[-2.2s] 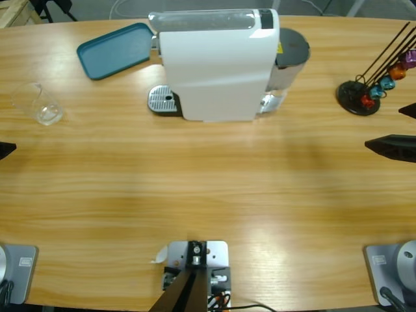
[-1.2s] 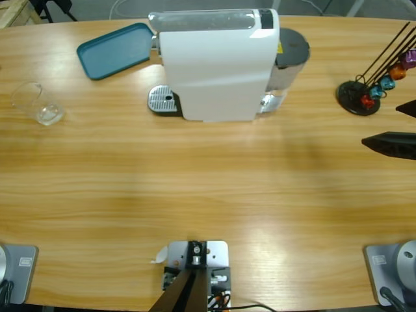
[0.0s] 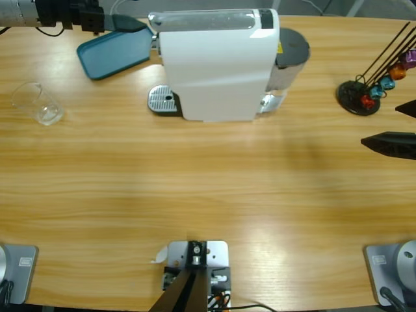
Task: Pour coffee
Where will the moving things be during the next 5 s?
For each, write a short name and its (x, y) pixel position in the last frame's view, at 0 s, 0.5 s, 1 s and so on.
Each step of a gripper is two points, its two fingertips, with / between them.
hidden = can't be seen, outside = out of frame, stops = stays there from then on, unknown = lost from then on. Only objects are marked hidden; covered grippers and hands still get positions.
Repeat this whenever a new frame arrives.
silver coffee machine lever: (202, 20) (202, 20) (210, 13) (230, 3) (251, 4) stops
robot's left gripper: (132, 21)/outside (147, 6)/(147, 6) (146, 9)/(146, 9) outside (72, 3)/(93, 33) (19, 110)/(47, 148) (21, 113)/(48, 150) (21, 114)/(48, 150) (21, 116)/(49, 152) stops
robot's right gripper: (383, 142)/(415, 110) (387, 137)/outside (387, 137)/outside (393, 134)/outside outside (401, 64)/outside (407, 62)/outside (411, 60)/outside outside outside outside

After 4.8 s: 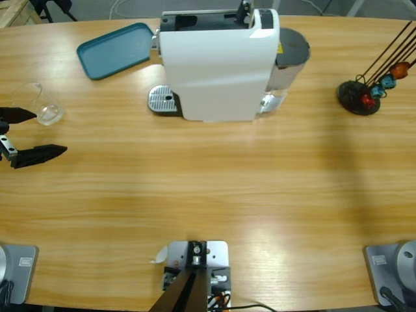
purple coffee capsule: hidden (386, 20) (169, 10) (164, 0) (182, 9) (182, 14) (183, 19) hidden hidden hidden hidden
silver coffee machine lever: (251, 4) (251, 4) (251, 4) (251, 4) (251, 4) (251, 4) (251, 4) (251, 4) (251, 4) (242, 3) (232, 3)
robot's left gripper: (21, 117)/(50, 152) (17, 116)/(45, 150) (17, 125)/(42, 162) (17, 125)/(42, 162) (17, 125)/(42, 162) (16, 125)/(42, 162) (16, 126)/(42, 162) (10, 123)/(38, 159) outside/(15, 139) outside/(22, 149) outside/(23, 151)
robot's right gripper: outside (405, 22)/(409, 19) outside outside (191, 2)/outside (190, 8)/(192, 3) (181, 37)/outside (174, 20)/(185, 4) (275, 20)/(275, 20) outside outside

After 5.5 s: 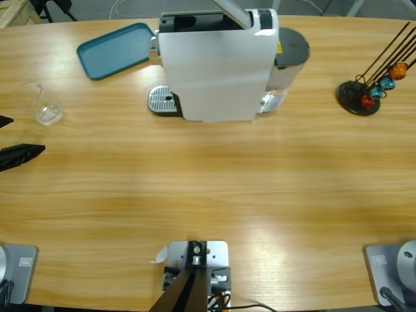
clear glass cup: (38, 104) (38, 104) (38, 104) (38, 104) (38, 104) (38, 104) (38, 104) (38, 104) (40, 103) (45, 102) (63, 100)
silver coffee machine lever: (223, 3) (209, 10) (202, 14) (202, 18) stops
robot's left gripper: outside/(24, 153) outside/(23, 153) outside/(23, 153) outside/(23, 153) outside/(20, 151) outside/(5, 100) outside/(16, 92) outside/(39, 89) (21, 96)/(48, 96) (38, 96)/(39, 96) (61, 97)/(61, 97)
robot's right gripper: outside (158, 3)/(158, 3) (159, 7)/(159, 7) (160, 23)/(160, 23) (127, 4)/(185, 3) outside outside (221, 20)/(280, 11) (209, 28)/(268, 20) (206, 30)/(265, 23) (209, 6)/(271, 1)

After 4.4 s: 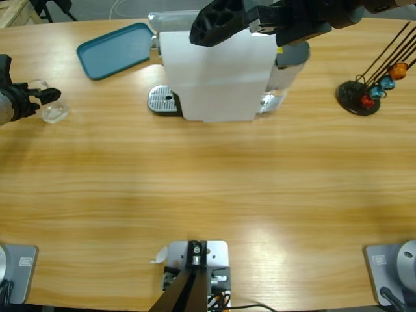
clear glass cup: (44, 101) (58, 101) (98, 92) (130, 89) (140, 88) (150, 88) (153, 88) stops
robot's left gripper: (31, 96)/(46, 96) (53, 99)/(53, 99) (94, 76)/(94, 76) (132, 81)/(132, 81) (154, 78)/(155, 79) (148, 59)/(161, 93) (107, 51)/(124, 90) (45, 81)/(65, 109) (42, 65)/(68, 97) (46, 61)/(72, 92) (48, 62)/(75, 93)
robot's right gripper: (207, 30)/(265, 23) (207, 23)/(267, 16) outside (380, 26)/(412, 7) (364, 36)/(400, 14) (364, 36)/(400, 13) (368, 17)/(371, 15) outside outside outside outside

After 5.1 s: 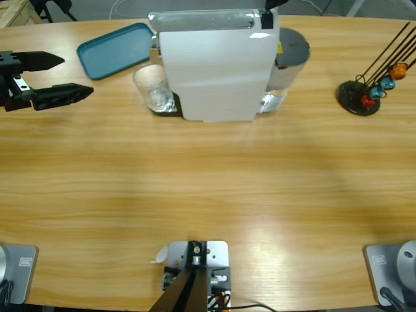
robot's left gripper: (48, 62)/(75, 93) (48, 62)/(75, 93) (48, 62)/(75, 93) (48, 62)/(75, 93) (49, 62)/(75, 94) (49, 62)/(75, 94) (49, 62)/(75, 94) (49, 62)/(74, 94) (49, 63)/(75, 94) (48, 65)/(73, 97) (48, 70)/(73, 103)
robot's right gripper: outside outside outside outside outside outside outside outside (307, 40)/(362, 28) (325, 157)/(356, 125) (329, 146)/(363, 113)

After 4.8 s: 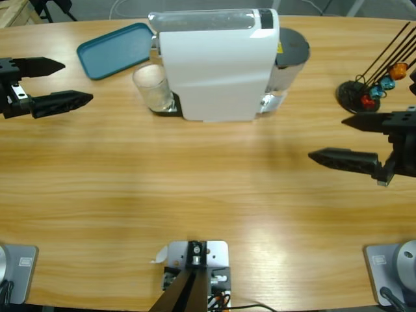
robot's left gripper: (49, 68)/(74, 100) (50, 71)/(74, 103) (53, 73)/(76, 107) (56, 77)/(78, 112) (59, 81)/(79, 116) (59, 81)/(79, 117) (89, 69)/(108, 105) (120, 63)/(136, 96) (129, 64)/(143, 94) (137, 66)/(149, 91) (145, 81)/(145, 81)
robot's right gripper: (328, 156)/(359, 123) (327, 146)/(361, 113) (327, 147)/(361, 113) (327, 147)/(361, 113) (327, 147)/(361, 113) (327, 147)/(361, 113) (328, 150)/(361, 116) (323, 152)/(356, 119) (322, 153)/(354, 120) (318, 156)/(349, 123) (317, 156)/(349, 123)

